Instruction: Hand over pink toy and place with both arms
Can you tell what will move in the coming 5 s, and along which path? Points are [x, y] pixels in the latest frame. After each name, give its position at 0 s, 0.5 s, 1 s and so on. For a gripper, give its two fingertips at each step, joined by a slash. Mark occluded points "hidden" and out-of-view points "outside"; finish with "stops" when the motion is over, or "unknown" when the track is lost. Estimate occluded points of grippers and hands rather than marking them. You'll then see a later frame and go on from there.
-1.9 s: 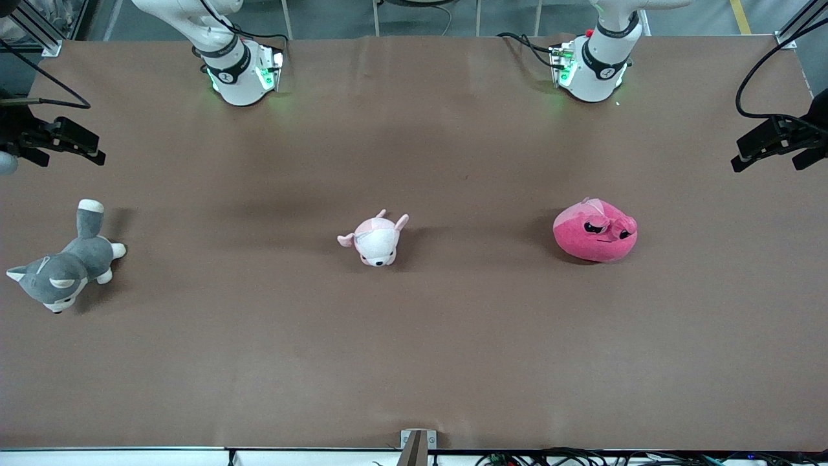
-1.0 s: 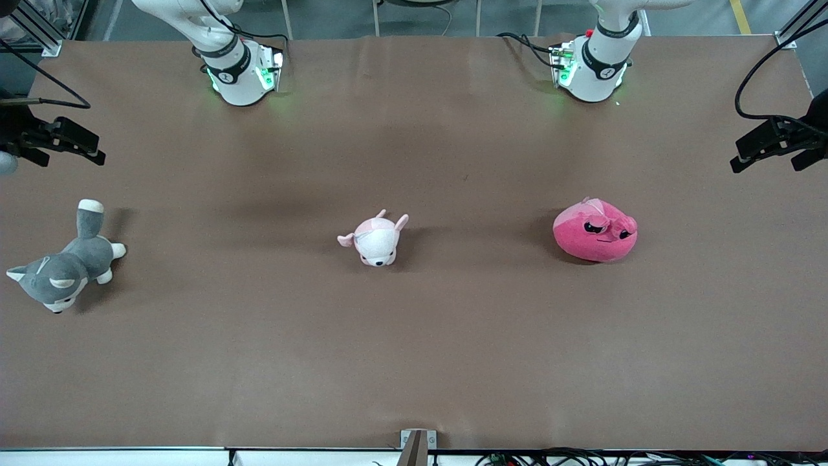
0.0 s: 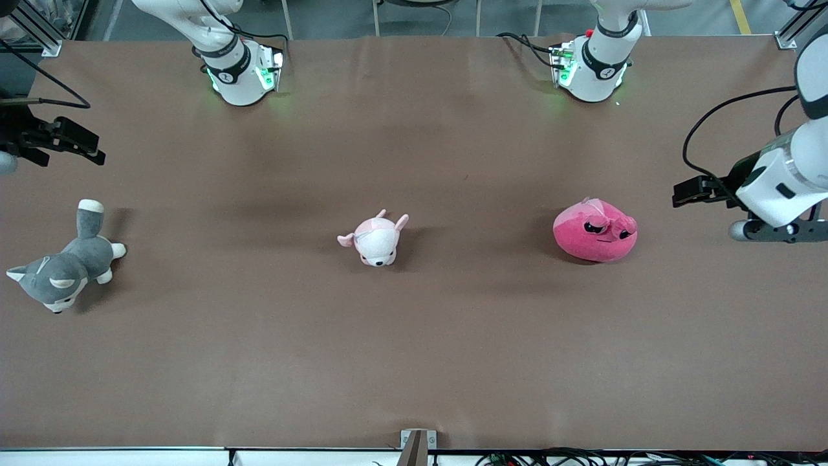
bright pink round plush toy: [595, 232] [595, 232] [595, 232] [595, 232] [595, 232] [598, 236] [577, 219] [499, 163] [429, 143] [373, 139] [353, 141]
robot's left gripper: [678, 202]/[728, 202] [647, 210]/[691, 210] [621, 222]/[661, 220] [614, 227]/[653, 225] [618, 227]/[641, 226] [623, 227]/[627, 227] [616, 207]/[621, 206] [520, 136]/[525, 136] [431, 106]/[436, 106] [376, 102]/[381, 101] [349, 107]/[354, 106]

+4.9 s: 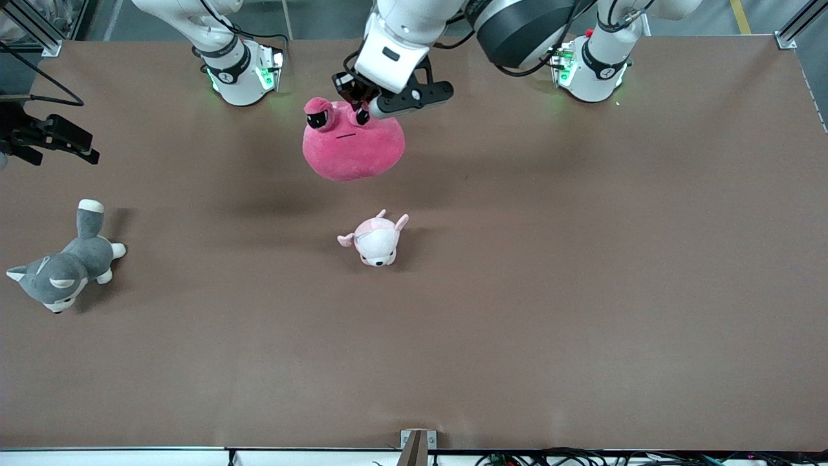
bright pink round plush toy: [353, 141] [352, 142] [350, 143] [350, 144] [351, 144] [351, 144] [351, 144] [348, 146] [261, 185] [237, 209] [215, 232]
robot's left gripper: [353, 105]/[357, 104] [346, 108]/[350, 107] [346, 108]/[350, 108] [346, 109]/[351, 108] [347, 109]/[351, 108] [347, 109]/[351, 108] [347, 110]/[351, 109] [345, 109]/[352, 108] [362, 92]/[402, 85] [498, 72]/[553, 70] [603, 102]/[660, 108]
robot's right gripper: [42, 160]/[94, 159] [73, 202]/[118, 204] [145, 181]/[176, 209] [248, 133]/[269, 172] [295, 114]/[313, 153] [303, 108]/[320, 142] [314, 122]/[317, 127] [306, 127]/[309, 131] [224, 170]/[227, 173] [168, 200]/[171, 203] [181, 224]/[183, 227]

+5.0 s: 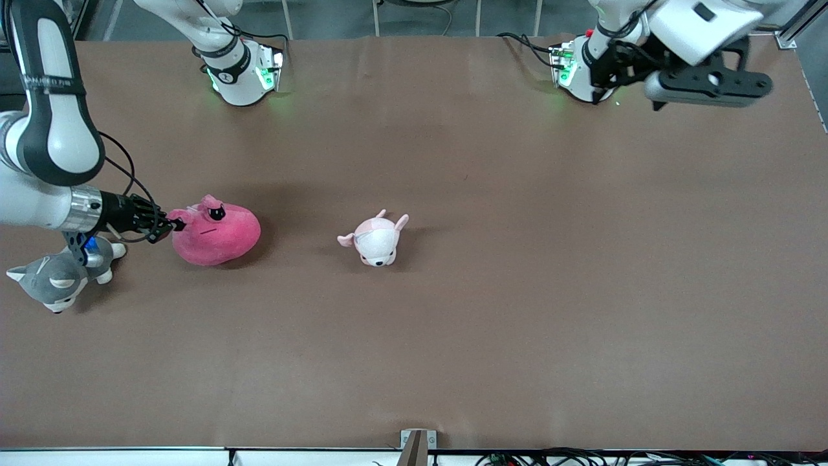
bright pink round plush toy: [215, 232] [214, 238] [214, 245] stops
robot's left gripper: [599, 100]/[655, 106] [667, 152]/[725, 158] [695, 168]/[751, 173] [716, 166]/[774, 167] [746, 164]/[807, 166] [754, 165]/[815, 167] [761, 169]/[823, 171] [760, 170]/[821, 172] [756, 170]/[817, 173] stops
robot's right gripper: [180, 223]/[182, 226] [178, 234]/[183, 242] [129, 245]/[159, 261] [84, 248]/[127, 246] [63, 215]/[110, 213] [73, 185]/[122, 185] [62, 164]/[113, 165] [60, 152]/[112, 152] [47, 146]/[101, 146] [31, 143]/[88, 143] [42, 138]/[97, 138]

